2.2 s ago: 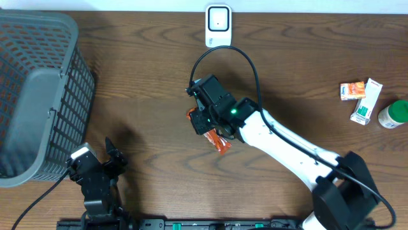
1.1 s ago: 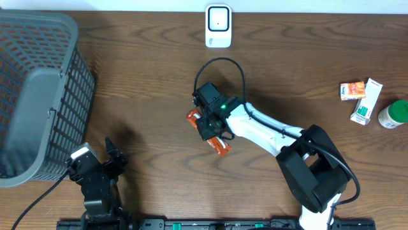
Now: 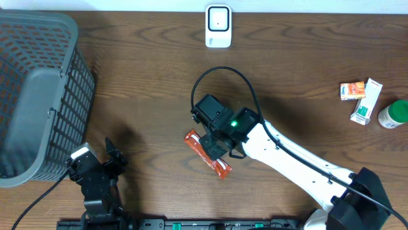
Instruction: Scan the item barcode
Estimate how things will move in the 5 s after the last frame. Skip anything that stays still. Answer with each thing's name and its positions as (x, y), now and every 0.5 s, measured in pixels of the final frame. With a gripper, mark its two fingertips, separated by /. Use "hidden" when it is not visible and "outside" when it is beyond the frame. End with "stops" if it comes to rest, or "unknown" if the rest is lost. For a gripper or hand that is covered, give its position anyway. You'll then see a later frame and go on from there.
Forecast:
red snack bar: (208, 153) (208, 154) (208, 155) (208, 154) (208, 153) (210, 155) (215, 161) (218, 164) (217, 165) (218, 147) (218, 134)
robot's right gripper: (214, 144)/(214, 144) (214, 155)/(214, 155) (212, 170)/(212, 170) (204, 157)/(204, 157) (206, 155)/(206, 155) (209, 155)/(209, 155) (215, 163)/(215, 163) (215, 165)/(215, 165) (213, 179)/(213, 179) (216, 174)/(216, 174) (223, 130)/(224, 130)

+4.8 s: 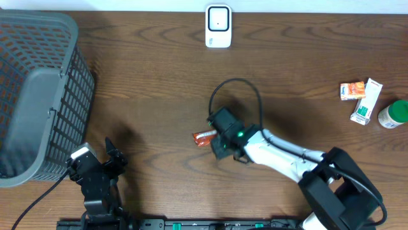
red snack bar: (218, 135) (217, 132) (216, 128) (215, 125) (215, 125) (214, 122) (213, 117) (211, 102) (211, 72) (210, 42) (207, 19)
robot's right gripper: (221, 142)/(221, 142) (203, 130)/(229, 122) (204, 112)/(231, 114) (215, 110)/(239, 122) (214, 111)/(232, 121) (216, 114)/(229, 120) (217, 117)/(217, 117) (213, 86)/(213, 86) (211, 88)/(211, 88) (216, 50)/(216, 50) (216, 15)/(216, 15)

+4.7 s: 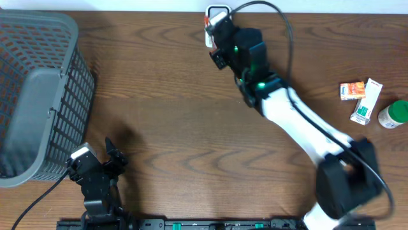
red snack bar: (210, 29) (206, 12) (208, 9) hidden hidden (344, 65) (353, 65) hidden (353, 65) stops
robot's right gripper: (215, 27)/(215, 27) (209, 7)/(209, 7) (204, 16)/(204, 16) (205, 15)/(205, 15) (311, 32)/(311, 32) (351, 71)/(351, 71) (328, 39)/(329, 39) (300, 49)/(351, 34) (363, 82)/outside outside (389, 155)/outside

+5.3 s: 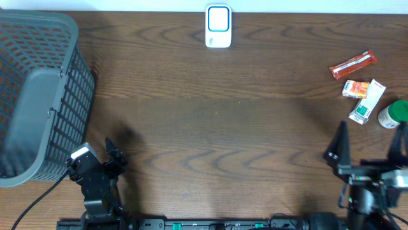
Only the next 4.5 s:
robot's left gripper: (81, 154)/(107, 139) (81, 154)/(107, 139) (81, 154)/(107, 139) (81, 154)/(107, 139) (82, 156)/(107, 142) (83, 155)/(109, 141) (81, 143)/(108, 130) (90, 137)/(118, 129) stops
robot's right gripper: (345, 120)/(399, 120) (325, 120)/(368, 123) (310, 126)/(343, 134) stops

